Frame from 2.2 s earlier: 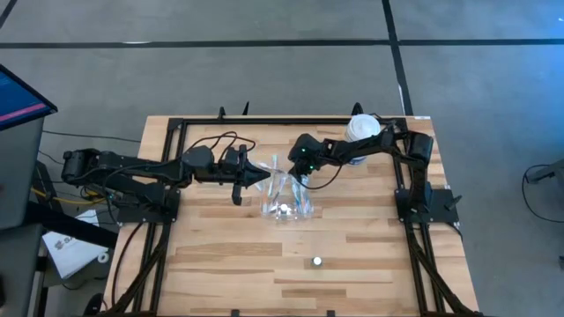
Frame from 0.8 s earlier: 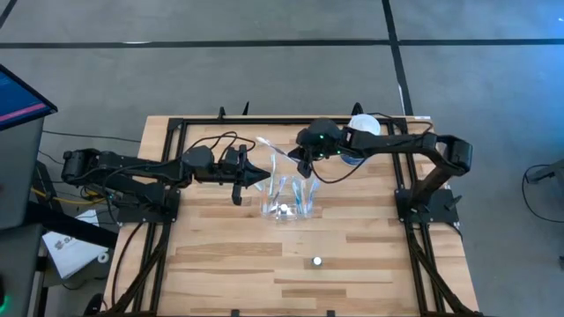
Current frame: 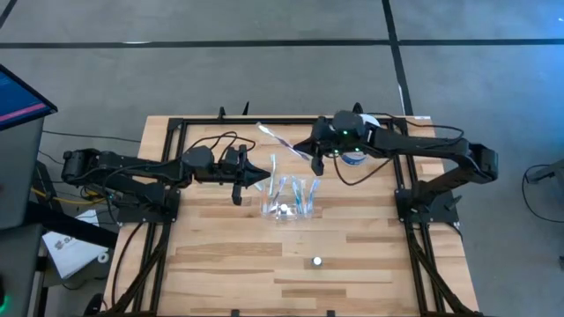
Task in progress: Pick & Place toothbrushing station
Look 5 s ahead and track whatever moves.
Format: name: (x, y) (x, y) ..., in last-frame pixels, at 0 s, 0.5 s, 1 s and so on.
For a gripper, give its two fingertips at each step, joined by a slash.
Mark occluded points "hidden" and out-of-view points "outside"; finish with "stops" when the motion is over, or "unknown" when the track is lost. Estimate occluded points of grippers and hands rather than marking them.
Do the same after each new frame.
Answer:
blue and pink toothbrush: (283, 142) (285, 151) (283, 155) (282, 158) (280, 159) (277, 159) (276, 159) (276, 159) (275, 166) (269, 175) (265, 183)
robot's left gripper: (271, 175)/(271, 175) (270, 164)/(270, 164) (268, 156)/(268, 159) (266, 151)/(267, 160) (272, 150)/(272, 159) (272, 148)/(272, 156) (272, 153)/(272, 153) (273, 153)/(273, 154) (275, 160)/(275, 160) (270, 177)/(270, 177) (269, 182)/(269, 183)
robot's right gripper: (294, 148)/(294, 148) (297, 156)/(297, 156) (295, 160)/(295, 160) (293, 161)/(293, 161) (291, 163)/(291, 163) (288, 164)/(288, 164) (288, 163)/(288, 163) (289, 163)/(289, 162) (294, 167)/(294, 160) (301, 170)/(301, 163) (304, 173)/(304, 167)

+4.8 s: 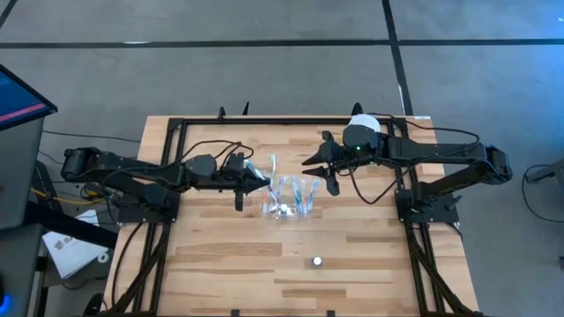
blue and pink toothbrush: (265, 181) (265, 186) (265, 189) (265, 191) (266, 194) stops
robot's left gripper: (270, 181)/(270, 181) (268, 184)/(268, 184) (267, 188)/(267, 189) (269, 192)/(269, 193) (270, 195)/(270, 196) (271, 196)/(271, 197) (271, 195)/(272, 198) (270, 194)/(272, 200) (264, 191)/(266, 197) (249, 178)/(252, 184) (244, 168)/(247, 173)

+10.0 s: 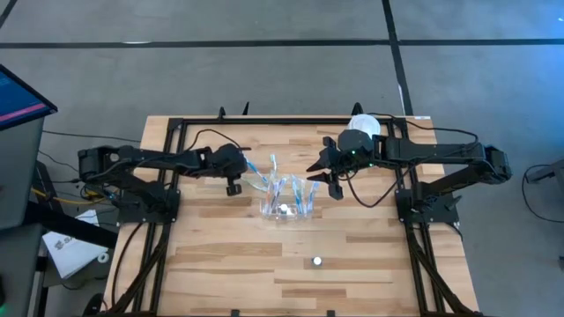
green and white toothbrush: (247, 181) (247, 181) (247, 181) (247, 181) (247, 179) (248, 174) (251, 164) (257, 153) (266, 155) (276, 158) (286, 163)
robot's left gripper: (245, 172)/(245, 172) (244, 171)/(244, 176) (242, 172)/(242, 179) (241, 175)/(240, 181) (240, 176)/(240, 179) (241, 179)/(241, 180) (244, 166)/(244, 166) (249, 157)/(250, 158) (262, 163)/(262, 163) (275, 163)/(275, 164) (284, 168)/(284, 169)
robot's right gripper: (308, 178)/(307, 172) (308, 178)/(307, 172) (308, 179)/(307, 172) (308, 179)/(307, 172) (308, 179)/(308, 172) (308, 179)/(308, 172) (308, 179)/(307, 172) (308, 178)/(307, 172) (302, 174)/(301, 167) (297, 168)/(296, 161) (295, 166)/(294, 159)

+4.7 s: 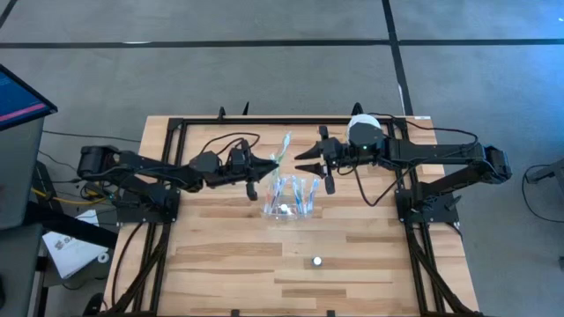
green and white toothbrush: (279, 158) (291, 166) (296, 168) (296, 168) (298, 169) (300, 171) (303, 182) (304, 192) (305, 194) stops
robot's left gripper: (278, 163)/(278, 164) (289, 171)/(289, 172) (295, 173)/(295, 174) (294, 172)/(294, 173) (293, 168)/(294, 174) (278, 168)/(279, 174) stops
robot's right gripper: (296, 167)/(295, 160) (295, 166)/(294, 159) (295, 167)/(294, 160) (295, 164)/(295, 163) (295, 165)/(295, 165) (298, 167)/(298, 166) (301, 175)/(301, 174) (303, 186)/(303, 186) (304, 190)/(304, 189) (306, 191)/(306, 191) (308, 194)/(308, 194)

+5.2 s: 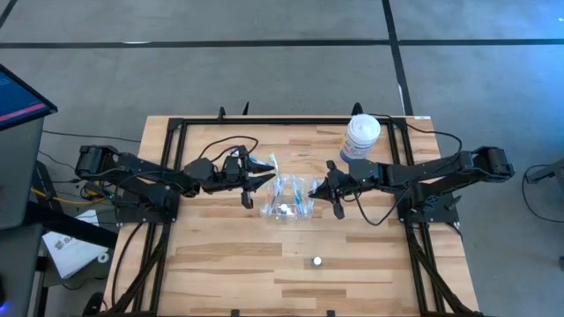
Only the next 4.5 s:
robot's left gripper: (275, 169)/(275, 174) (275, 169)/(275, 174) (275, 169)/(275, 174) (275, 169)/(275, 174) (275, 169)/(276, 174) (275, 169)/(276, 175) (275, 169)/(276, 175) (275, 169)/(276, 175) (275, 168)/(276, 174) (267, 151)/(268, 156)

